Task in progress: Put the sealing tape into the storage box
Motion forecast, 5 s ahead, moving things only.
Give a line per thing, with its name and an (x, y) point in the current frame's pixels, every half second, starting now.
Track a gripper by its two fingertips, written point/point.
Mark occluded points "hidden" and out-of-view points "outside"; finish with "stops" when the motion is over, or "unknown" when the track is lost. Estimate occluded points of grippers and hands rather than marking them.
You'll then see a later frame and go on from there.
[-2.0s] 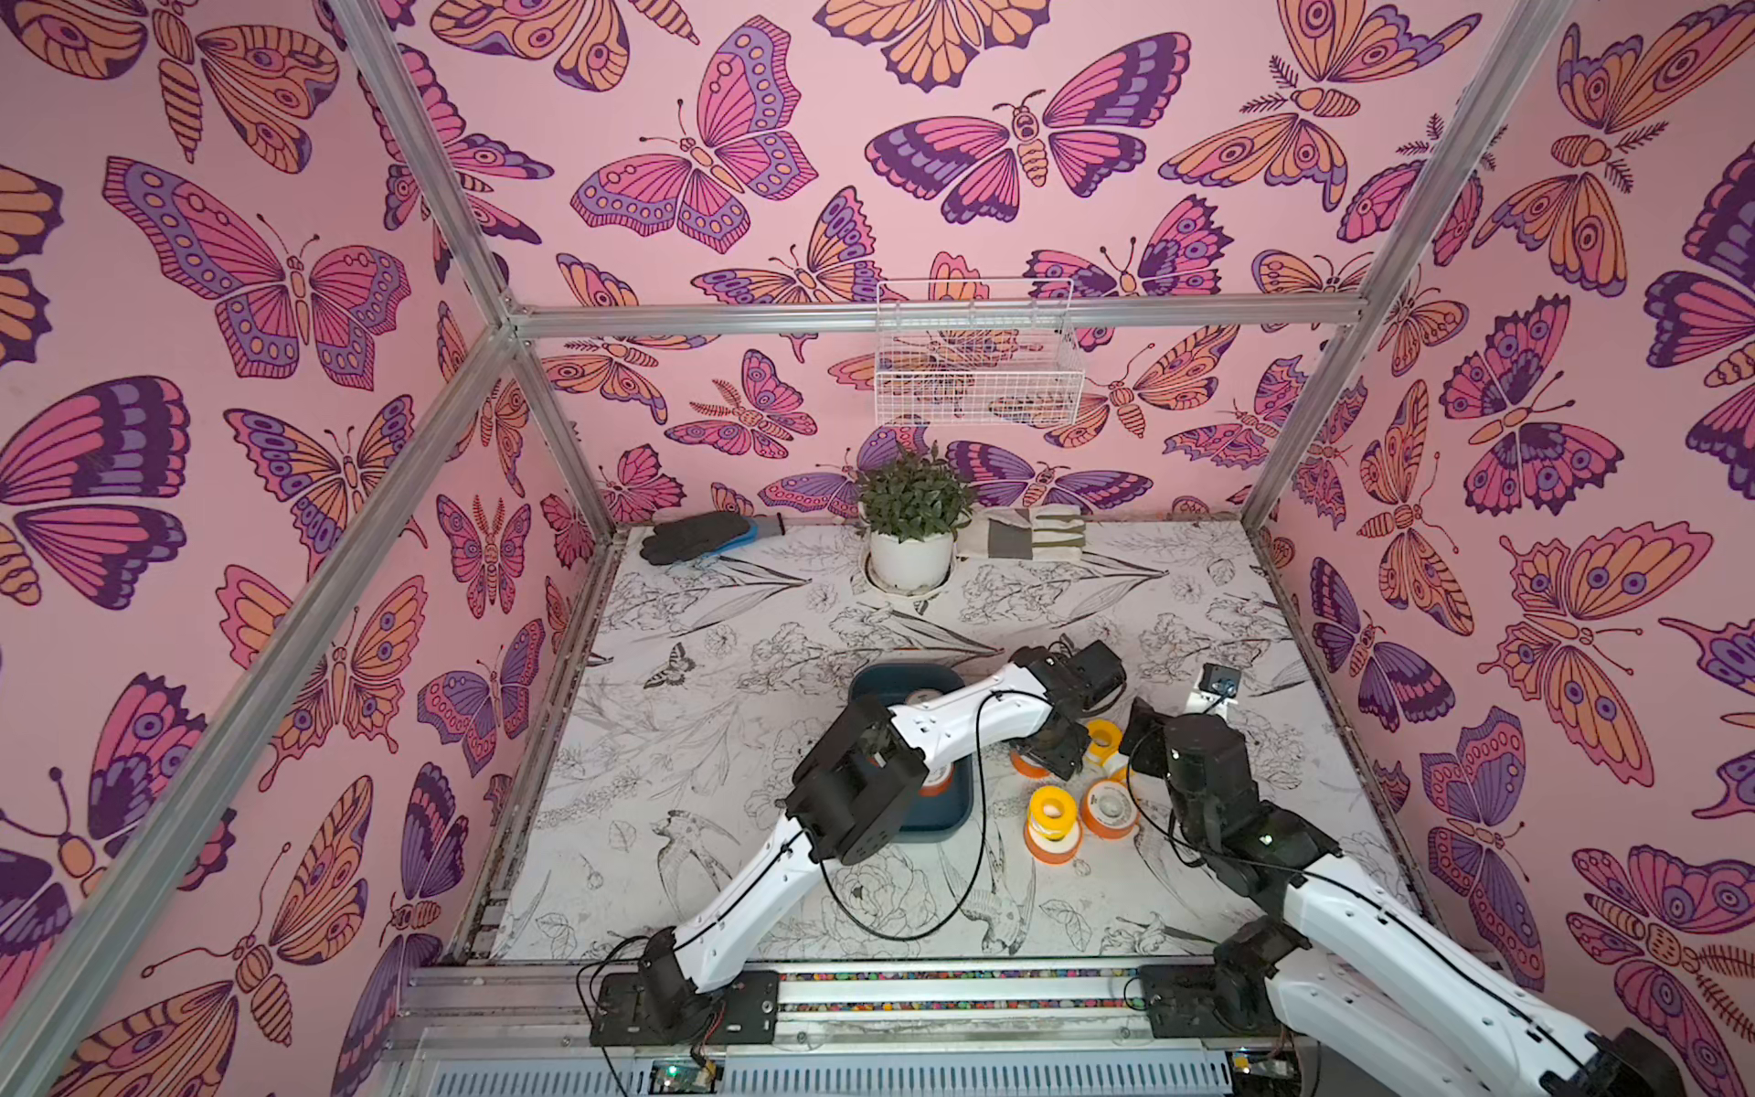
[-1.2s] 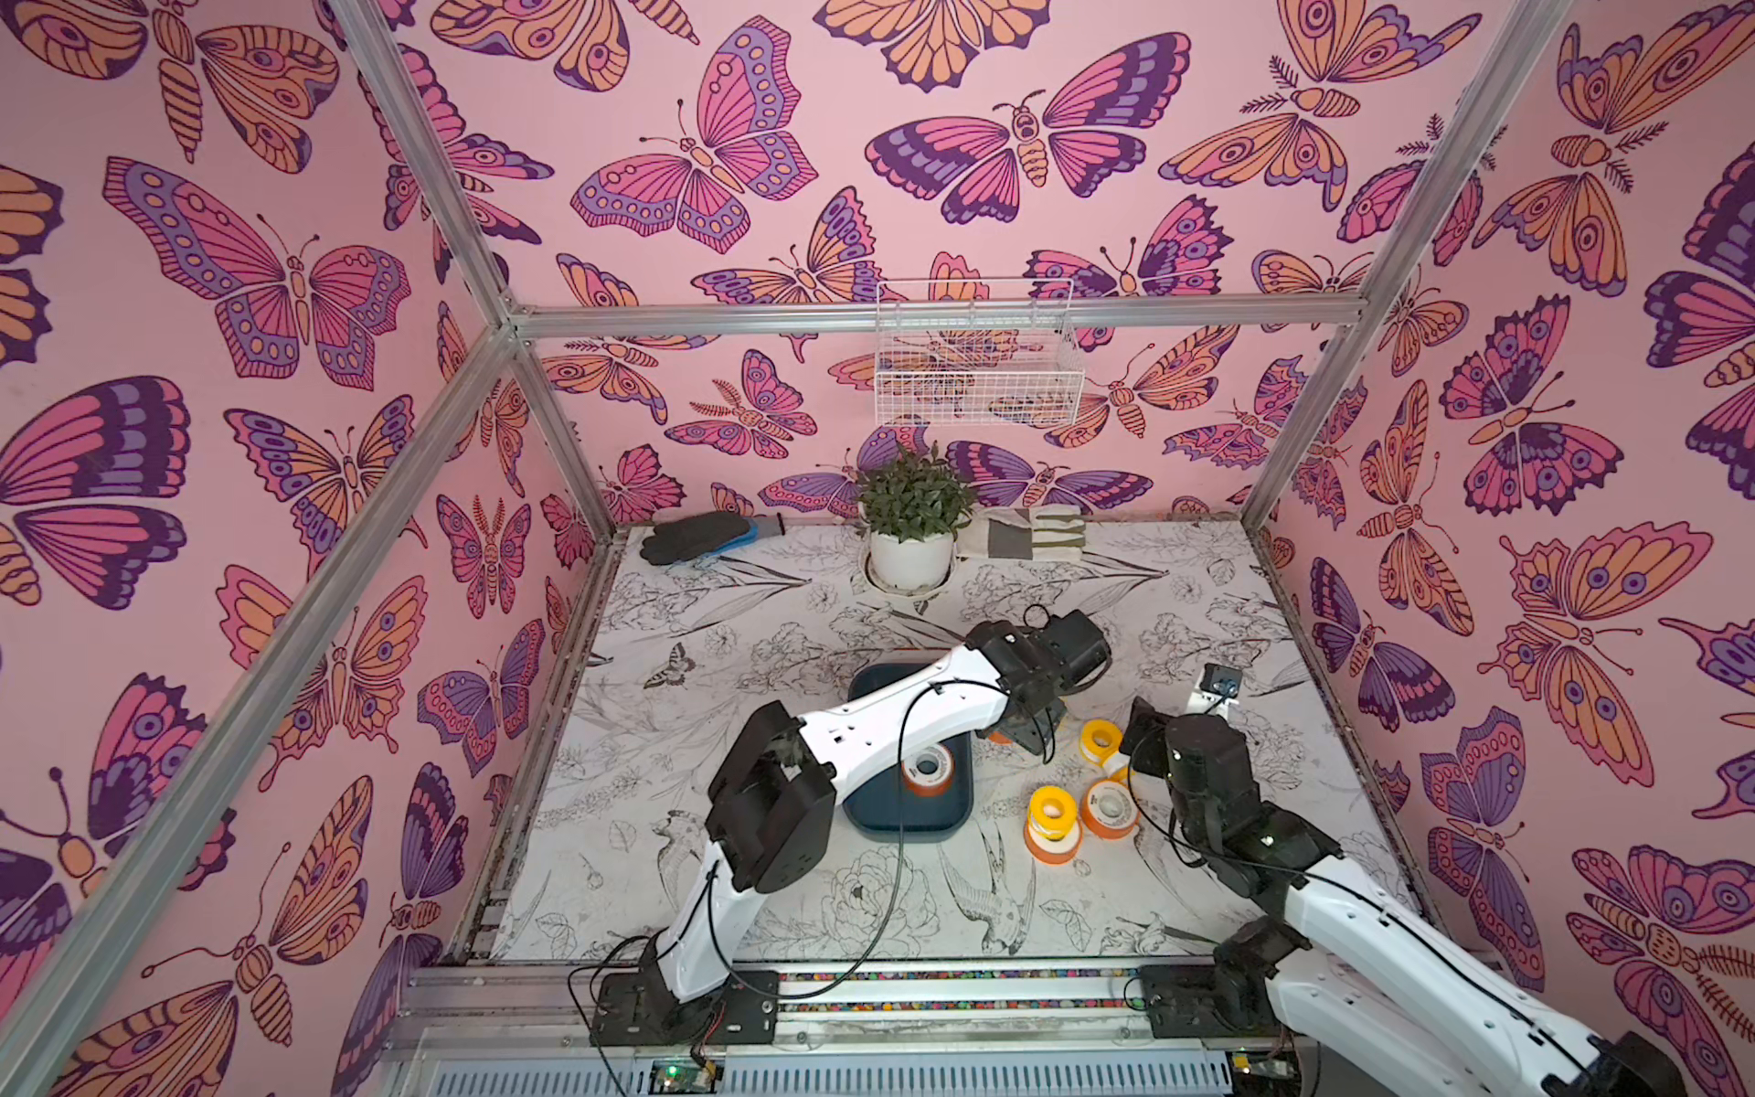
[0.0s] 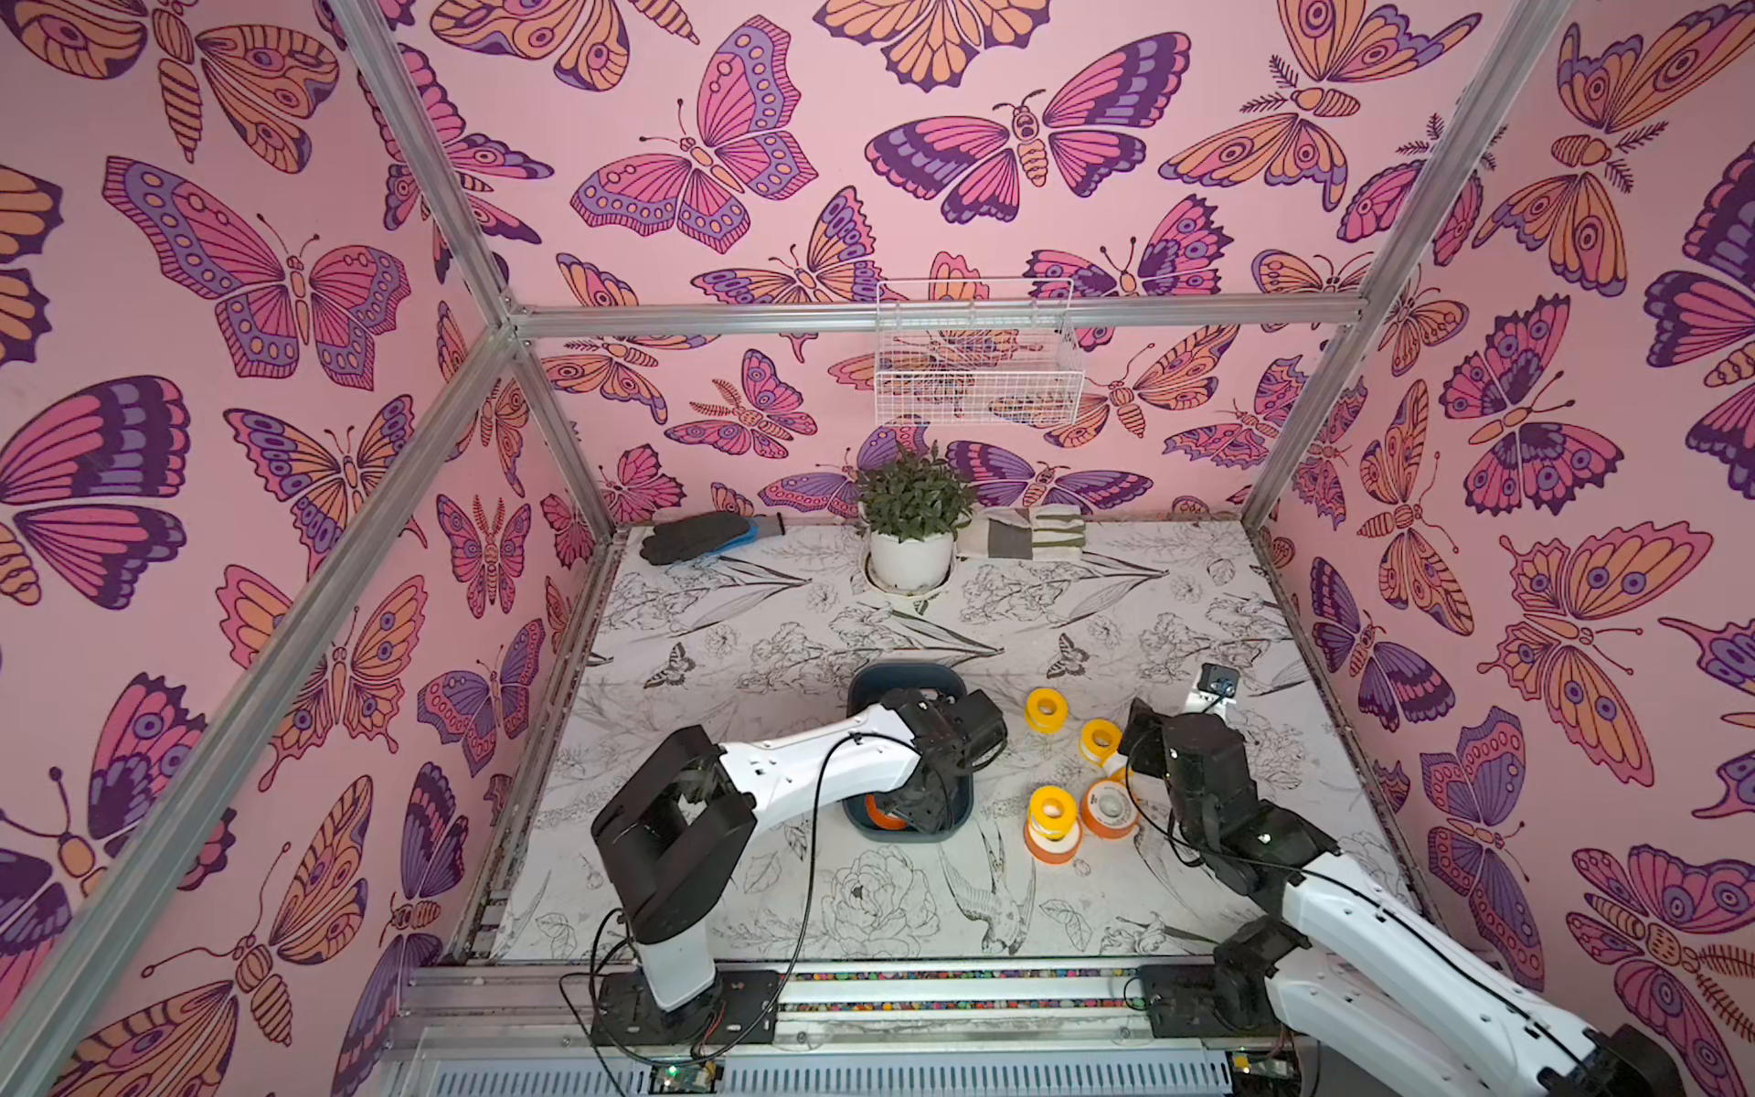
left gripper: (872, 793)/(916, 825) (867, 793)/(910, 825) (864, 788)/(917, 828) (868, 778)/(925, 819) (869, 767)/(887, 815) (803, 789)/(818, 845) (787, 798)/(803, 856) stops
right gripper: (1122, 751)/(1152, 765) (1122, 751)/(1152, 765) (1122, 751)/(1152, 765) (1122, 751)/(1152, 765) (1122, 751)/(1152, 765) (1108, 745)/(1143, 759) (1094, 768)/(1141, 776) (1080, 809)/(1135, 815) stops

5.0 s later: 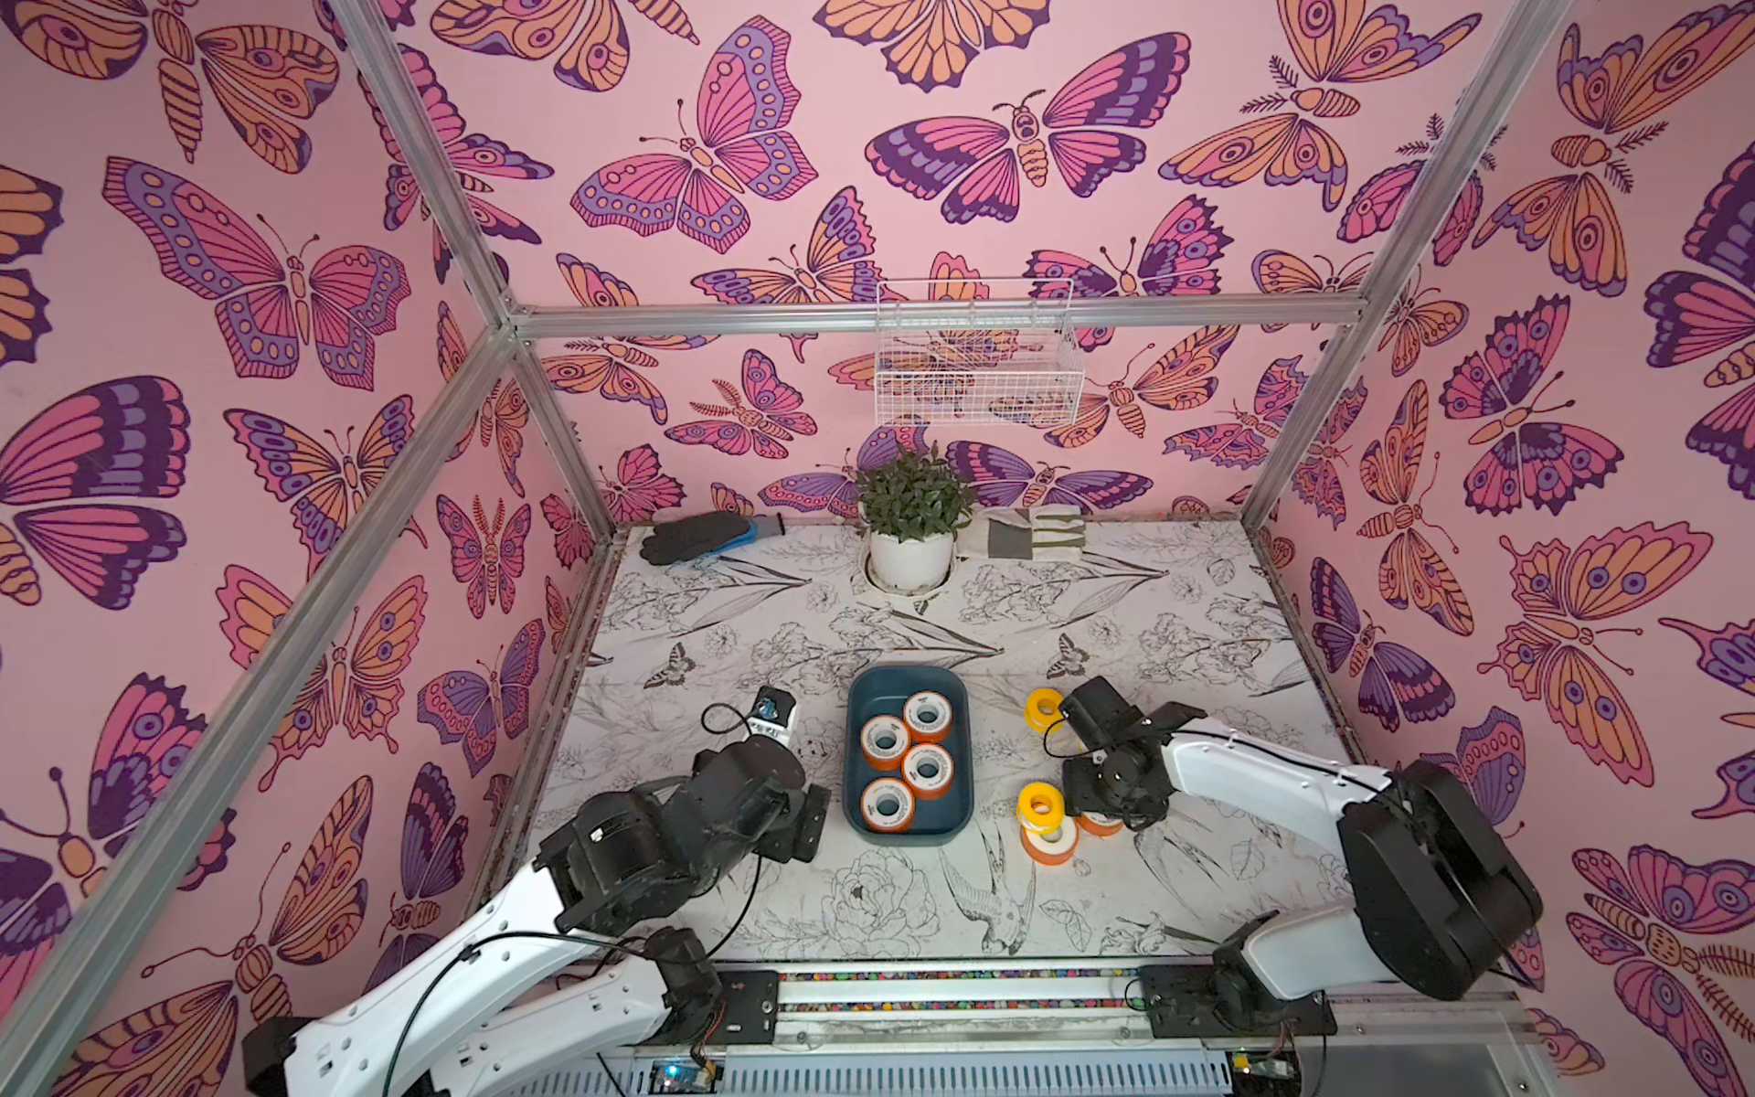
orange and white tape roll: (1100, 806) (1102, 801) (1090, 760) (971, 695) (931, 692) stops
right gripper: (1069, 812)/(1127, 817) (1075, 807)/(1130, 812) (1065, 765)/(1117, 768) (946, 698)/(998, 696) (903, 694)/(959, 689) (899, 704)/(957, 697) (898, 708)/(958, 699) (895, 710)/(962, 699) (892, 702)/(960, 691) (970, 723)/(1026, 723) (1044, 746)/(1088, 753)

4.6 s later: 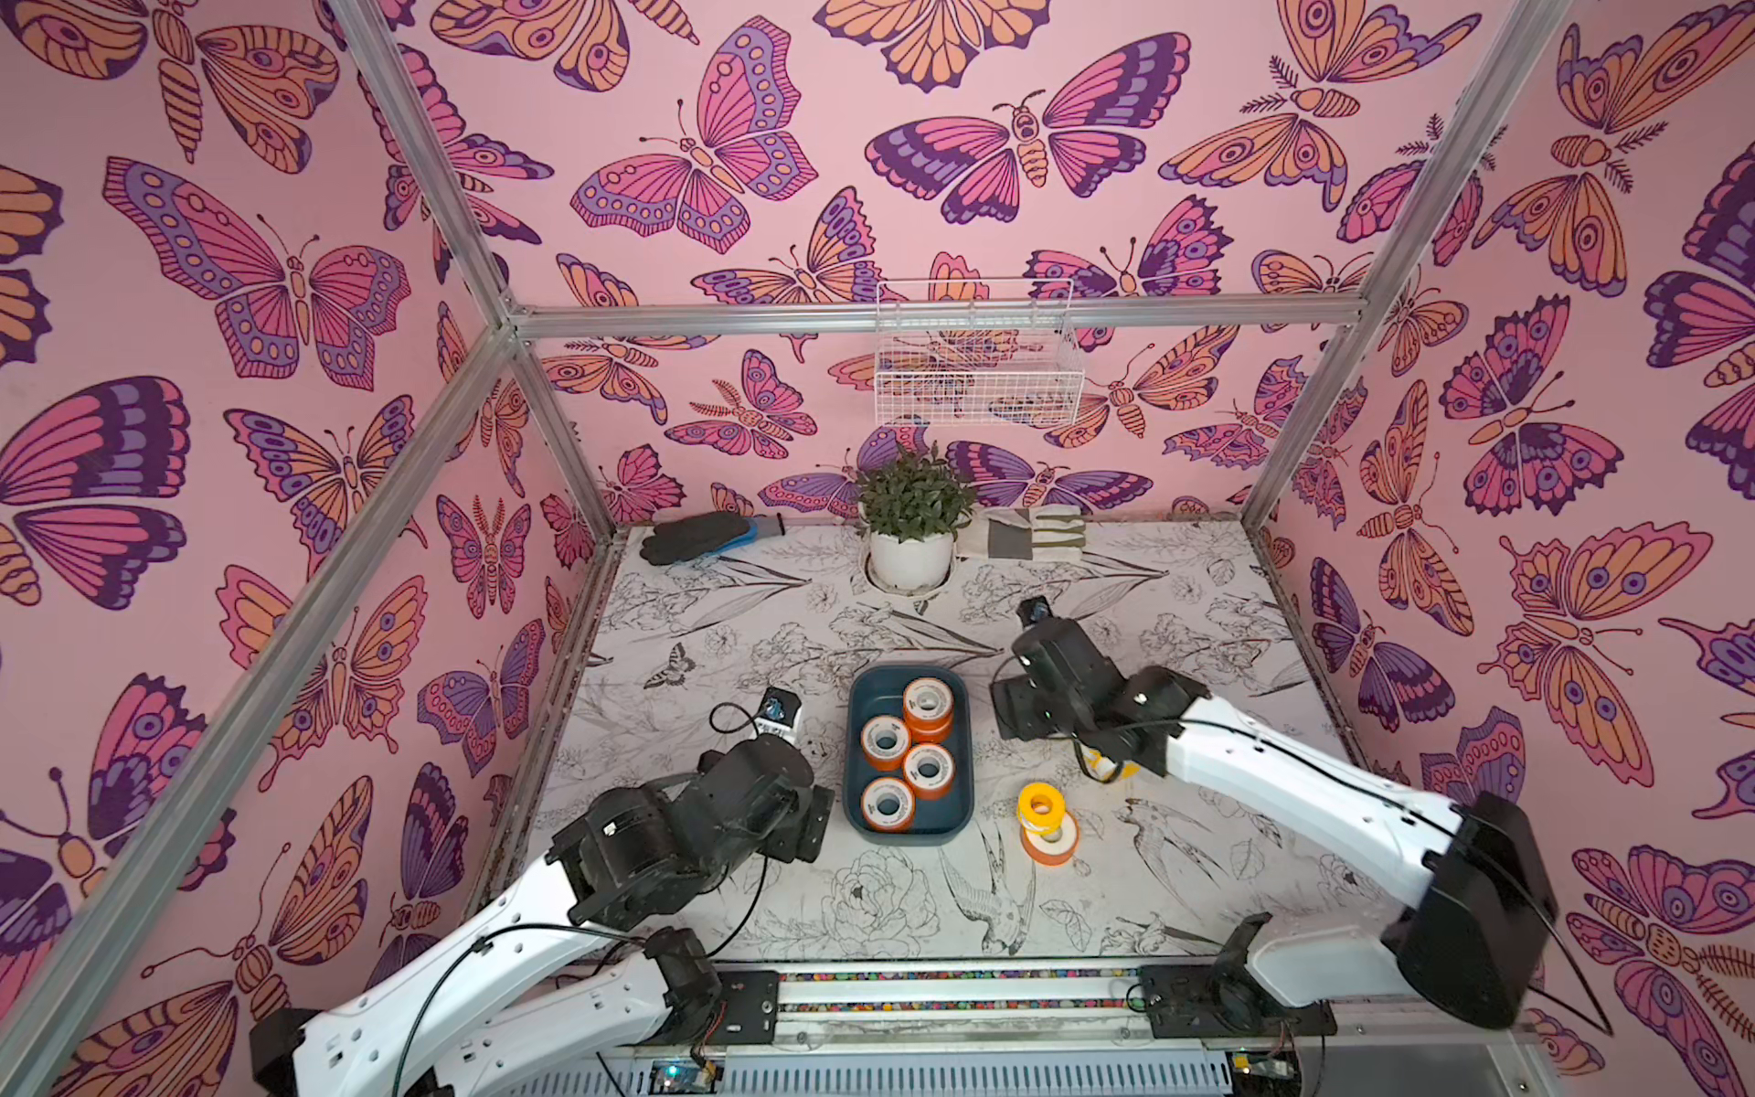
left gripper: (793, 798)/(809, 856) (830, 804)/(843, 861) (867, 809)/(877, 867) (925, 815)/(949, 866) (983, 822)/(1021, 865) (1016, 820)/(1062, 857) (1013, 811)/(1059, 847) (1019, 818)/(1065, 857) (1026, 825)/(1070, 868) stops
right gripper: (998, 732)/(1050, 735) (1061, 751)/(1102, 760) (1124, 771)/(1154, 784) stops

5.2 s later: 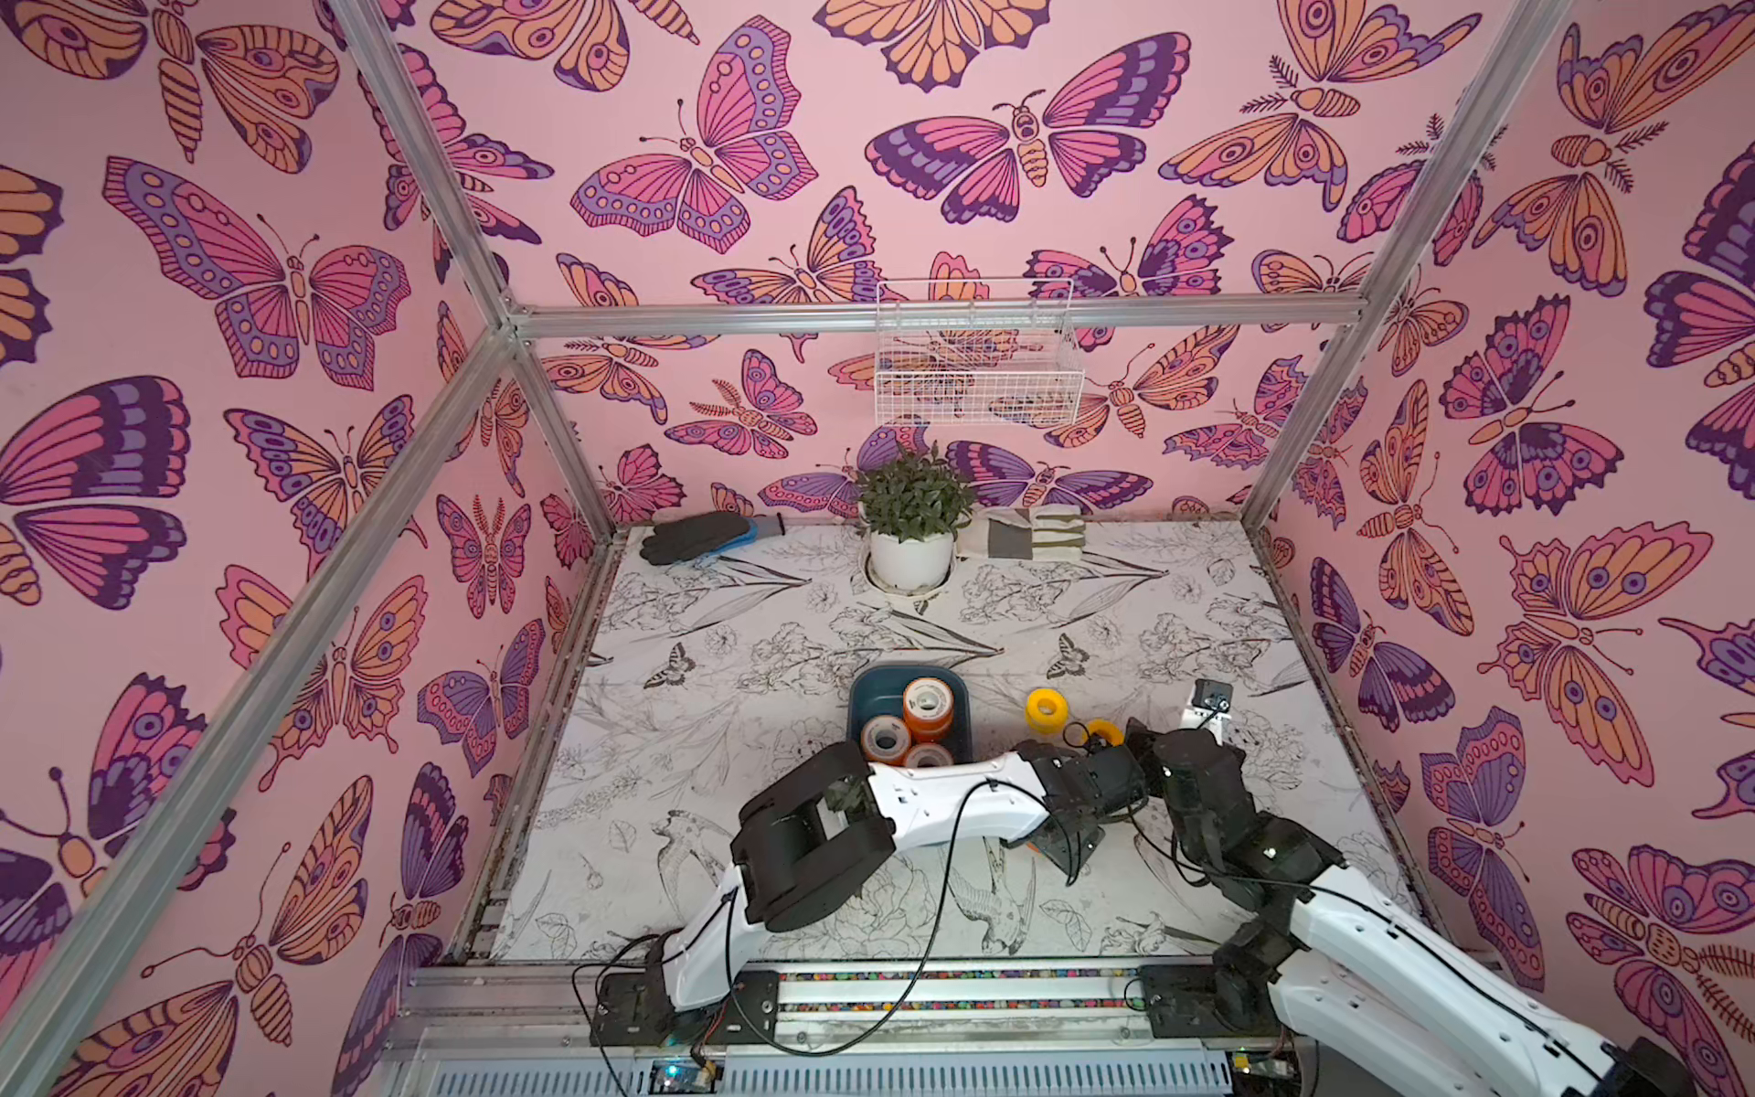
left gripper: (1028, 831)/(1072, 869) (1028, 829)/(1070, 865) (1005, 822)/(1048, 858) (962, 797)/(1006, 832) (901, 745)/(945, 781) (877, 729)/(921, 764) (872, 722)/(916, 755) (869, 718)/(919, 756) (865, 714)/(919, 755) (852, 724)/(898, 767) (821, 758)/(854, 808)
right gripper: (1124, 771)/(1154, 784) (1124, 771)/(1154, 784) (1120, 771)/(1151, 784) (1116, 771)/(1149, 784) (1116, 771)/(1149, 784) (1116, 771)/(1149, 784) (1116, 771)/(1149, 784) (1116, 771)/(1149, 784) (1116, 771)/(1149, 784) (1108, 766)/(1143, 778) (1089, 753)/(1127, 764)

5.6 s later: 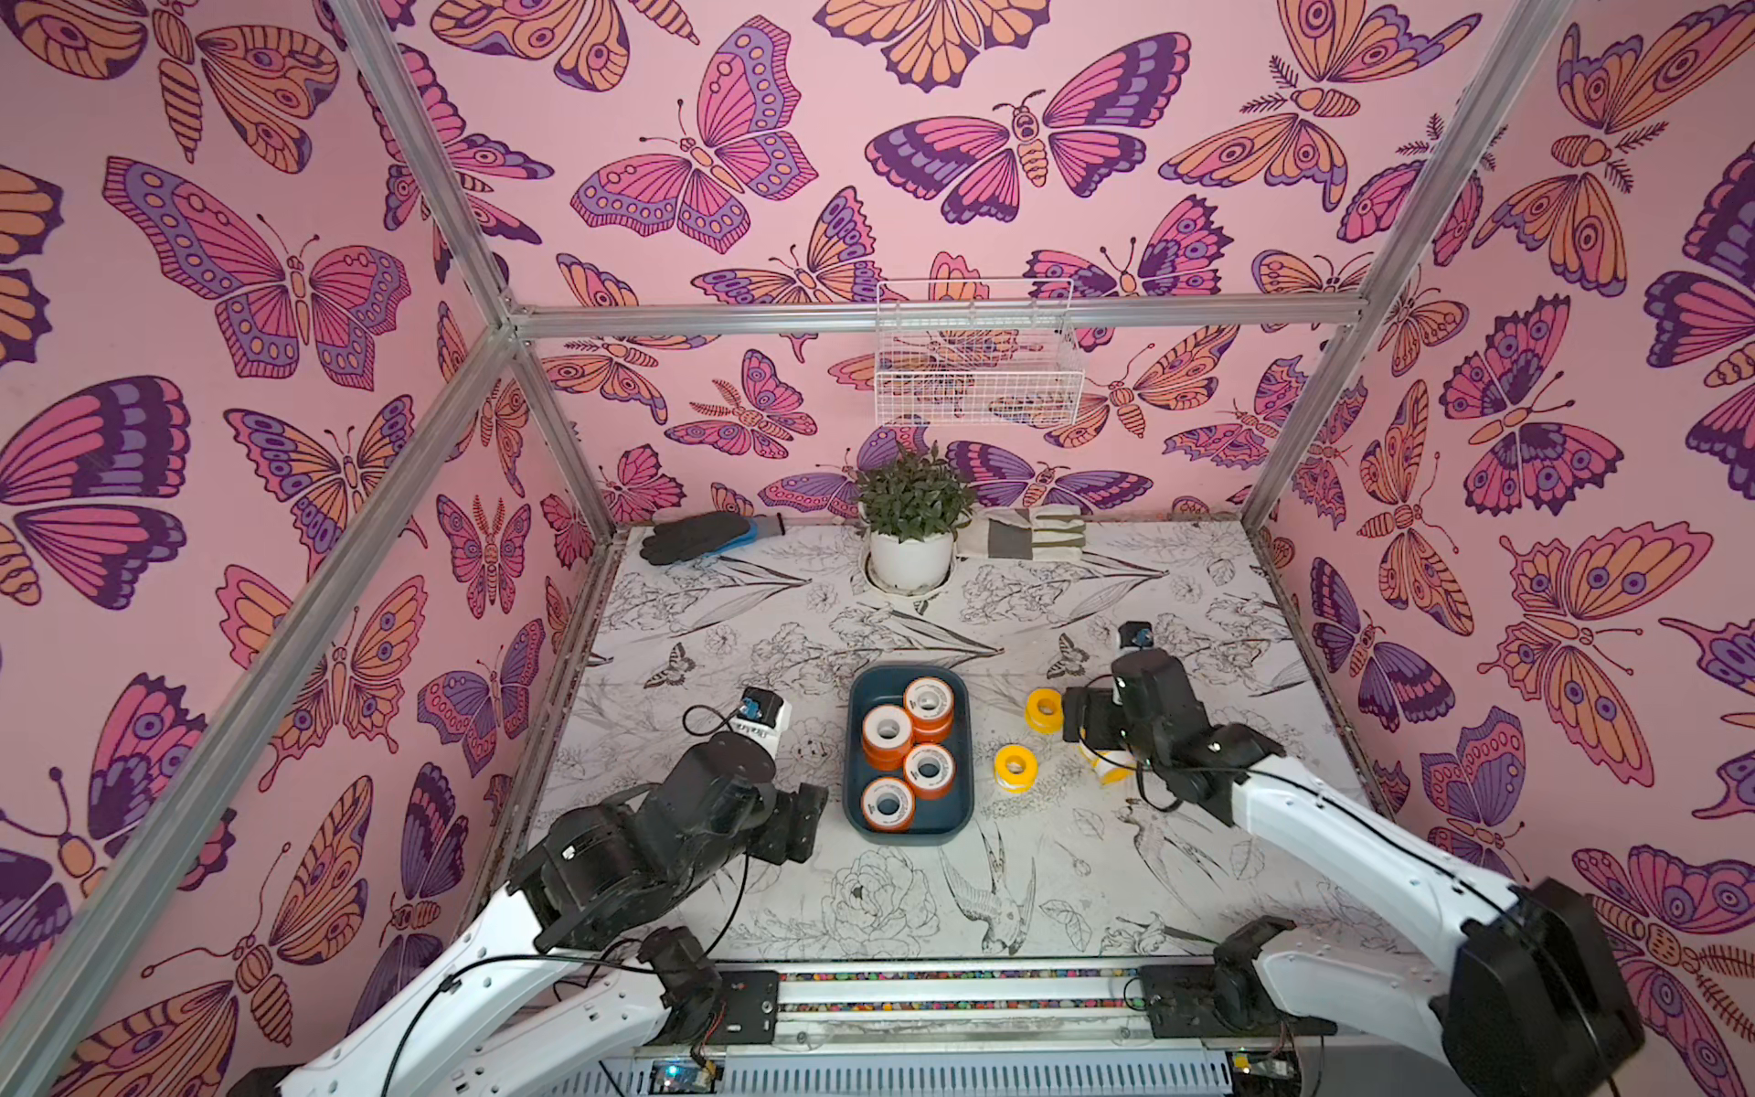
yellow tape roll: (1045, 710) (1045, 710) (1045, 710) (1045, 710) (1045, 708) (1026, 708) (960, 734) (934, 758) stops
right gripper: (1067, 738)/(1108, 746) (1022, 708)/(1075, 707) (1018, 721)/(1074, 716) (1023, 721)/(1069, 715) (1021, 717)/(1067, 712) (1002, 720)/(1048, 713) (939, 748)/(982, 731) (915, 769)/(956, 753) (913, 774)/(954, 758) (908, 776)/(959, 757) (953, 759)/(1005, 747)

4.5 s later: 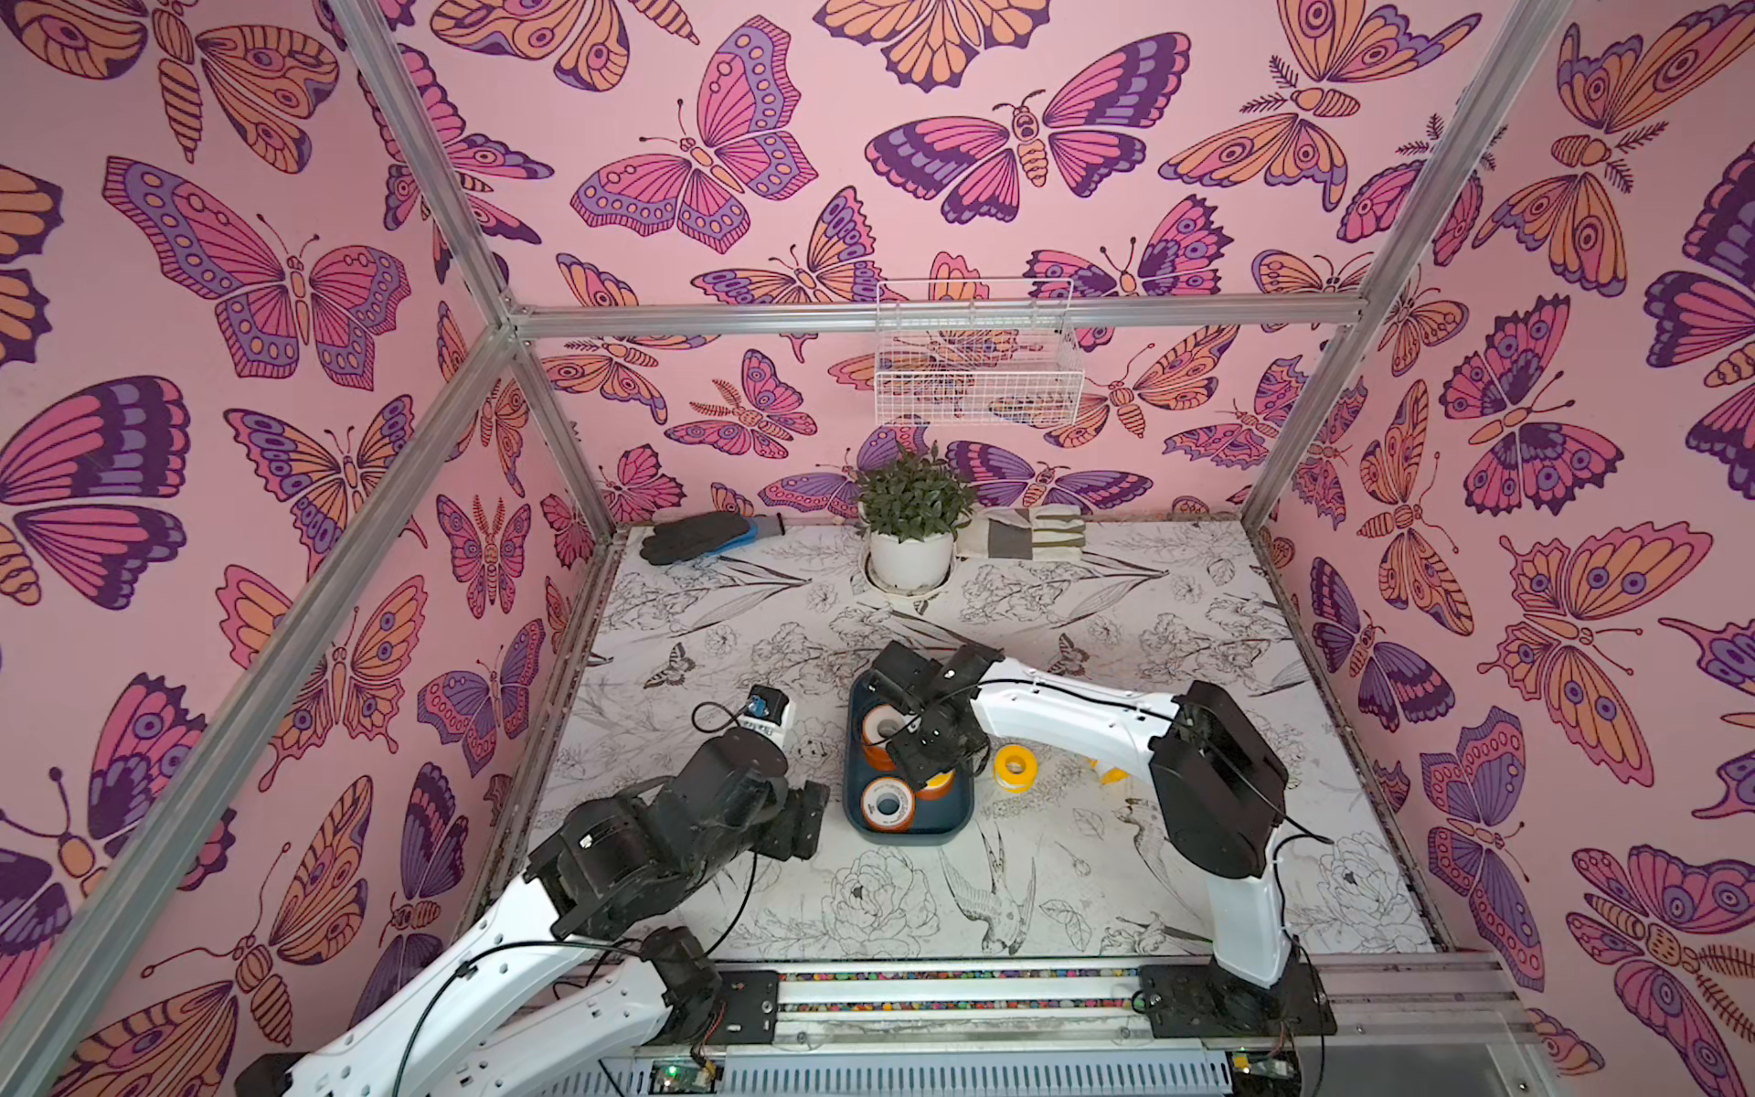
yellow tape roll: (1015, 768) (1015, 768) (1015, 768) (1015, 768) (1015, 768) (1015, 768) (1015, 768) (1015, 768) (1002, 769) (974, 771) (947, 772)
left gripper: (787, 795)/(803, 853) (789, 795)/(805, 853) (791, 794)/(807, 852) (813, 790)/(827, 848) (884, 772)/(908, 825) (987, 739)/(1038, 782) (1001, 743)/(1053, 782) (997, 749)/(1046, 783) (983, 753)/(1029, 786) (957, 755)/(1002, 788) (930, 758)/(974, 791)
right gripper: (908, 776)/(960, 757) (956, 758)/(1008, 746) (1040, 755)/(1085, 756) (1114, 759)/(1147, 771) stops

